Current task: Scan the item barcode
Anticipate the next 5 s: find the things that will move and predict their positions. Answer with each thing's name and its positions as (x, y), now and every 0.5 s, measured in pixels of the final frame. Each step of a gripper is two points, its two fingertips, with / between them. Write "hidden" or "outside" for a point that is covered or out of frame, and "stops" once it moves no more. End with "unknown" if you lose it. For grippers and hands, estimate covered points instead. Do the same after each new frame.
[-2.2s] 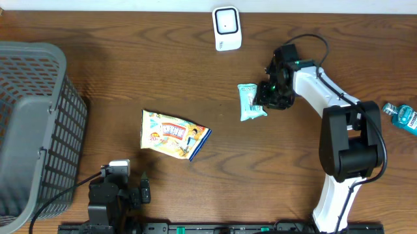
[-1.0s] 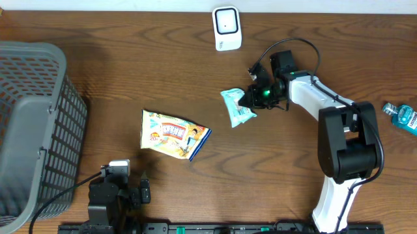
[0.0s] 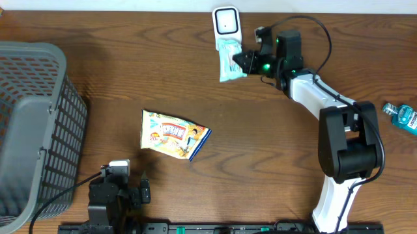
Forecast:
small teal wipes packet: (231, 60) (228, 46) (227, 40) (248, 54) (282, 82) (303, 99) (304, 99) (312, 100) (338, 110) (360, 122) (366, 125)
robot's right gripper: (234, 56)/(234, 56) (227, 27)/(227, 27) (230, 31)/(230, 31) (241, 41)/(241, 41) (302, 54)/(302, 54) (317, 79)/(328, 85) (286, 92)/(316, 94) (305, 97)/(312, 98) (344, 108)/(352, 111) (370, 114)/(386, 125) (362, 101)/(375, 112)

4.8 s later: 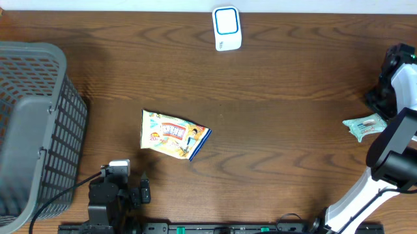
small teal wipes packet: (366, 125) (366, 125) (366, 125) (366, 125) (374, 120) stops
yellow snack bag with blue edges: (173, 135) (173, 135) (173, 135) (173, 135) (173, 135) (173, 135) (173, 135) (173, 135) (172, 134) (169, 134) (188, 134)
robot's right gripper: (377, 111)/(387, 120) (335, 71)/(354, 83) (331, 125)/(331, 125) (355, 140)/(355, 140) (370, 135)/(370, 135) (317, 92)/(325, 101) (212, 101)/(233, 90) (177, 131)/(195, 110) (164, 136)/(179, 112) (172, 134)/(173, 131) (188, 126)/(188, 126)

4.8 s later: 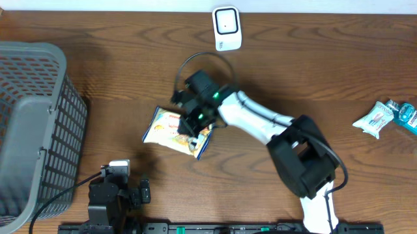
yellow snack bag with blue edges: (179, 133) (201, 136) (208, 143) (214, 143) (247, 130) (276, 136) (286, 128) (296, 120) (289, 118) (269, 123) (265, 118)
robot's right gripper: (181, 131)/(181, 131) (202, 140)/(202, 140) (207, 149)/(208, 151) (211, 148)/(211, 148) (250, 127)/(250, 127) (278, 148)/(278, 148) (290, 139)/(290, 139) (298, 121)/(298, 121) (296, 114)/(296, 114) (272, 116)/(272, 116) (266, 117)/(266, 117)

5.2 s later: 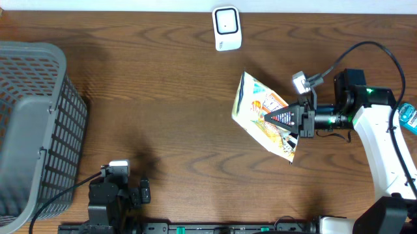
yellow snack bag with blue edges: (265, 116) (271, 142) (279, 140) (287, 138) (295, 136) (278, 134) (264, 132) (261, 137) (256, 142) (254, 142) (244, 145)
robot's right gripper: (265, 117)/(265, 117) (270, 145)/(270, 145) (280, 122)/(300, 130) (301, 125)/(301, 125) (297, 142)/(297, 142) (264, 132)/(264, 132) (252, 118)/(252, 118) (242, 151)/(242, 151) (246, 133)/(246, 133) (257, 128)/(257, 128) (237, 134)/(237, 134)

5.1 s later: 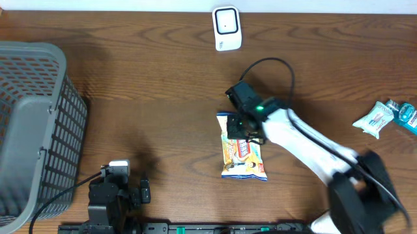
yellow snack bag with blue edges: (241, 146) (241, 146) (242, 147) (239, 147) (241, 151) (244, 153) (241, 153) (236, 153) (230, 153) (210, 149) (218, 144)
robot's right gripper: (236, 131)/(236, 131) (237, 137)/(237, 137) (235, 141)/(235, 141) (228, 128)/(228, 128) (229, 132)/(229, 132) (230, 141)/(248, 138) (235, 155)/(254, 150) (237, 154)/(237, 154) (226, 148)/(226, 148) (210, 157)/(210, 157) (215, 153)/(215, 153)

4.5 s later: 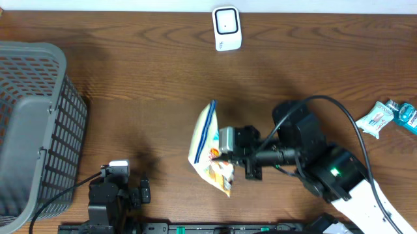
yellow snack bag with blue edges: (210, 149) (218, 144) (226, 138) (235, 126) (244, 112) (248, 94) (232, 65) (218, 37) (208, 49) (218, 66) (315, 73)
robot's right gripper: (210, 157)/(210, 157) (215, 153)/(215, 153) (223, 151)/(223, 151) (249, 149)/(249, 149) (251, 124)/(251, 124) (243, 90)/(243, 90) (235, 65)/(235, 65) (221, 31)/(221, 31) (210, 46)/(210, 46) (224, 63)/(224, 63) (329, 59)/(329, 59)

